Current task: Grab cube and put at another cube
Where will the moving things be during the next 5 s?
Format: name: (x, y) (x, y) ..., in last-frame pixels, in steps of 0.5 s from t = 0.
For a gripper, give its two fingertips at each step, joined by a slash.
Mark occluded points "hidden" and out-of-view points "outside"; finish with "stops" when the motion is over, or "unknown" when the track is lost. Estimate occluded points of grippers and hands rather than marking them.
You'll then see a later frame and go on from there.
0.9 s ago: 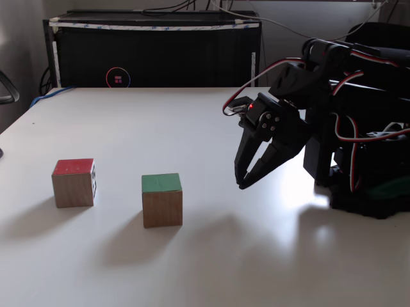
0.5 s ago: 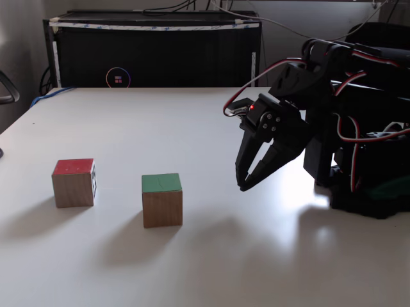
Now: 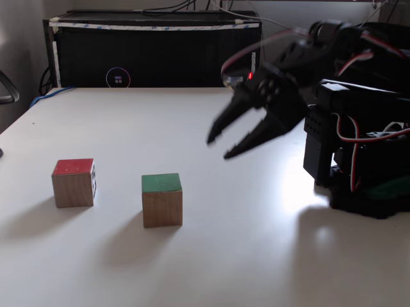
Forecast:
green-topped wooden cube: (162, 200) (162, 200) (162, 200) (162, 200) (162, 200) (163, 200) (167, 200) (158, 189) (126, 141) (94, 120) (85, 133)
gripper: (224, 160)/(210, 148) (207, 130)/(167, 110) (195, 152)/(141, 145) (195, 173)/(137, 171) (191, 193)/(134, 195) (187, 206)/(134, 209) (186, 209)/(150, 211) (182, 201)/(147, 201) (144, 154)/(107, 146) (111, 135)/(78, 122) (101, 146)/(71, 135)

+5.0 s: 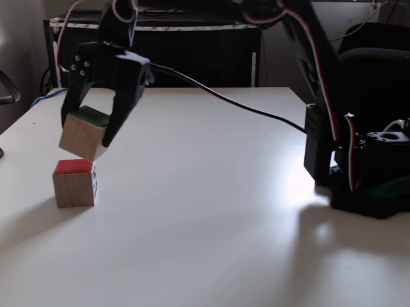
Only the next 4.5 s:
green-topped wooden cube: (85, 133) (74, 135) (74, 139) (81, 150) stops
gripper: (101, 146)/(71, 135) (91, 149)/(62, 138) (92, 152)/(62, 141) (99, 163)/(62, 154) (100, 159)/(56, 146) (125, 111)/(71, 94) (204, 22)/outside (221, 75)/(182, 25) (219, 162)/(193, 139) (239, 187)/(239, 187)

